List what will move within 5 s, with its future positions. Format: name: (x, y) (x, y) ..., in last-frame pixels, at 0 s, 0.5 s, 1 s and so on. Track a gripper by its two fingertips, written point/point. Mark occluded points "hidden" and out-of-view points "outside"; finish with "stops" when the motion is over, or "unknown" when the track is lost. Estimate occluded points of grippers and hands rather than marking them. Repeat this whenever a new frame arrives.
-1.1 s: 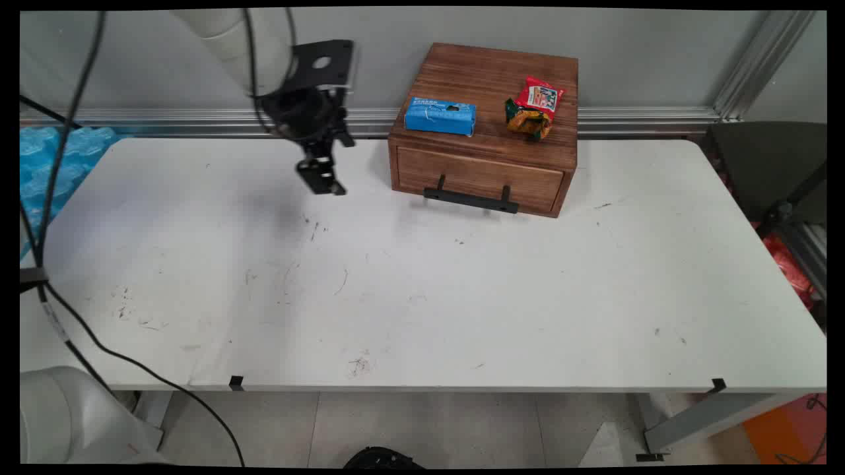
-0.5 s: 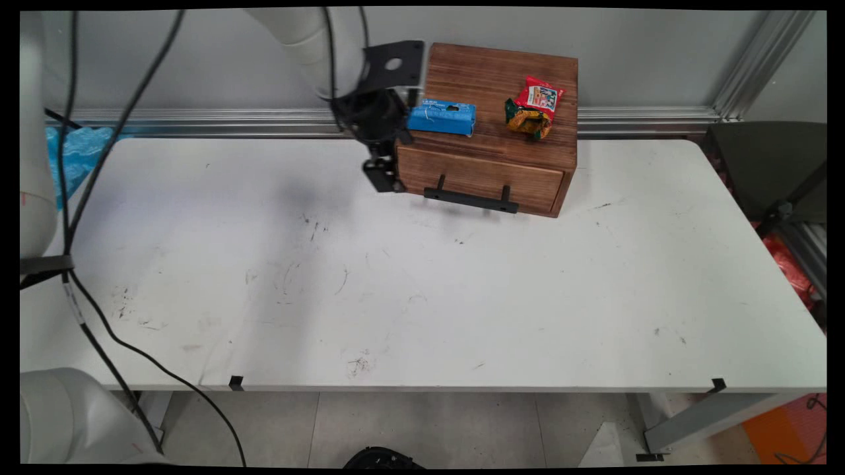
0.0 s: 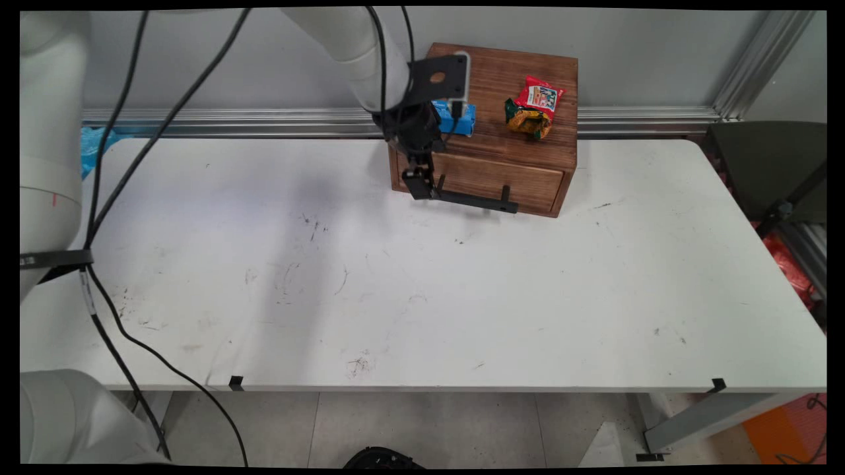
wooden drawer with black handle: (485, 148) (485, 148) (485, 148) (485, 148) (485, 149) (484, 153) (482, 162) (480, 173) (477, 185) (475, 198) (473, 209)
black robot gripper: (430, 195)/(438, 149) (439, 209)/(446, 163) (448, 223)/(454, 177) (450, 231)/(455, 185) (446, 237)/(452, 191) (445, 245)/(450, 199) (443, 258)/(449, 210) (439, 276)/(445, 226) (434, 295)/(441, 243) (429, 314)/(437, 260) (425, 333)/(432, 277)

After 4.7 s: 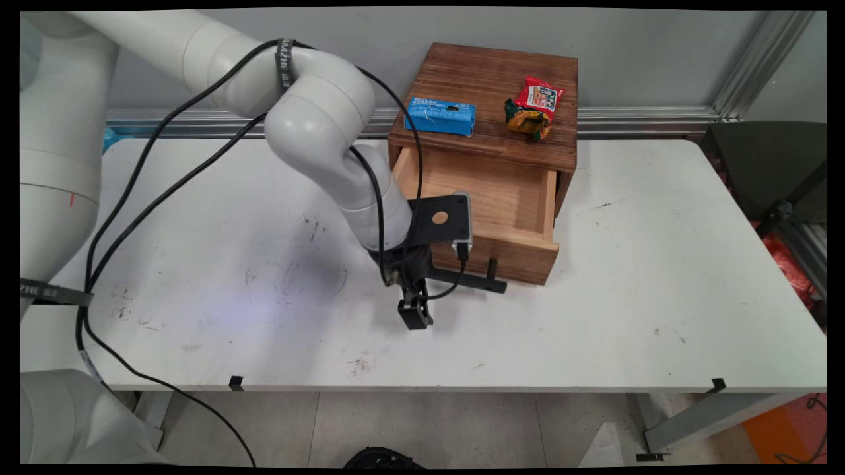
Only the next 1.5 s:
wooden drawer with black handle: (474, 203) (472, 215) (471, 226) (469, 235)
black robot gripper: (426, 323)/(434, 268) (423, 341)/(431, 284) (419, 359)/(428, 299) (416, 372)/(425, 311)

